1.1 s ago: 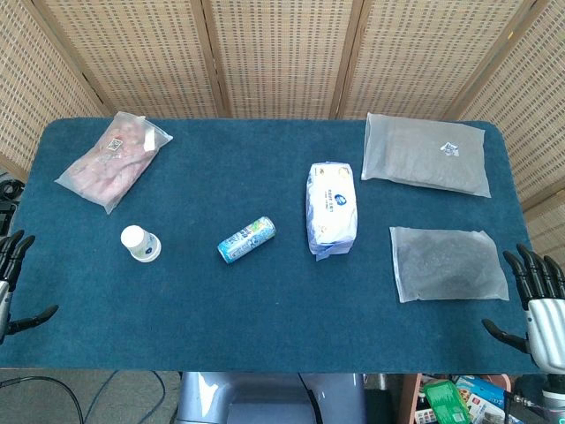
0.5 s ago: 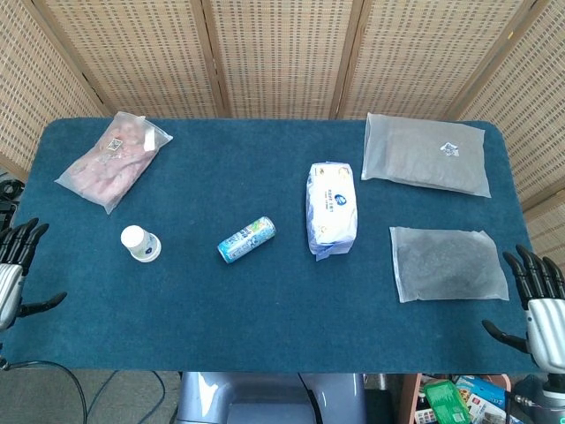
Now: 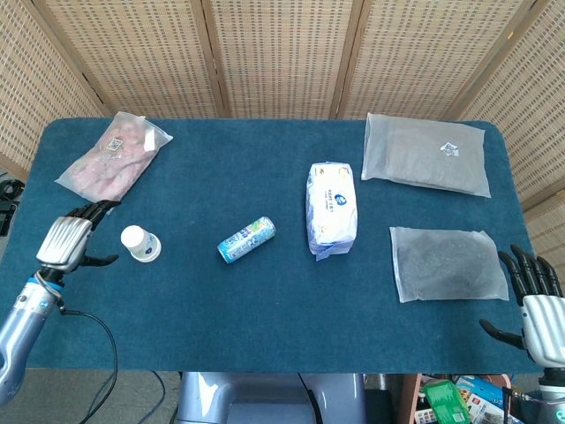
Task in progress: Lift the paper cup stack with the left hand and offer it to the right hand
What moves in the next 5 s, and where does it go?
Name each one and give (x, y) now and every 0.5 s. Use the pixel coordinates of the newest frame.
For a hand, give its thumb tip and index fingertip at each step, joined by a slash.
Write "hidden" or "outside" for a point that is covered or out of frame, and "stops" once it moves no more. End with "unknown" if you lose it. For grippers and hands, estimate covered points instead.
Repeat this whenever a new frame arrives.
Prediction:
stack of white paper cups: (142, 245) (142, 245) (143, 243) (139, 241) (155, 228) (219, 217) (277, 221) (298, 225) (301, 228) stops
white paper cup with blue flower: (139, 242) (139, 242) (141, 240) (137, 238) (149, 225) (213, 213) (271, 217) (292, 221) (296, 224) stops
left robot hand: (118, 256)/(120, 202) (135, 259)/(144, 216) (138, 252)/(141, 221) (133, 250)/(133, 220) (144, 236)/(140, 207) (203, 223)/(204, 191) (260, 226)/(263, 195) (282, 230)/(284, 198) (286, 232)/(290, 201) stops
right robot hand: (480, 321)/(499, 253) (479, 319)/(500, 251) (479, 320)/(501, 251) (479, 320)/(498, 252) (464, 308)/(476, 240) (437, 271)/(434, 207) (411, 251)/(397, 205) (368, 252)/(351, 224) (332, 254)/(317, 233) (322, 252)/(310, 236) (317, 252)/(302, 237)

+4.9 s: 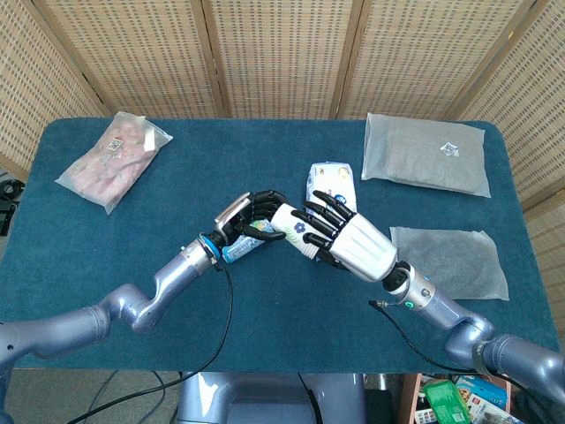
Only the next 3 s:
stack of white paper cups: (300, 231) (299, 231) (300, 231) (301, 232) (313, 247) (337, 250) (359, 248)
white paper cup with blue flower: (295, 227) (295, 227) (296, 227) (296, 228) (281, 219) (234, 203) (186, 207)
left robot hand: (286, 235)/(288, 203) (287, 235)/(288, 204) (287, 236)/(289, 205) (287, 237)/(289, 206) (271, 228)/(273, 199) (226, 213)/(225, 184) (179, 215)/(180, 186)
right robot hand: (317, 253)/(304, 238) (315, 251)/(295, 233) (316, 251)/(299, 235) (316, 253)/(299, 238) (328, 256)/(313, 242) (354, 257)/(343, 241) (374, 254)/(364, 238)

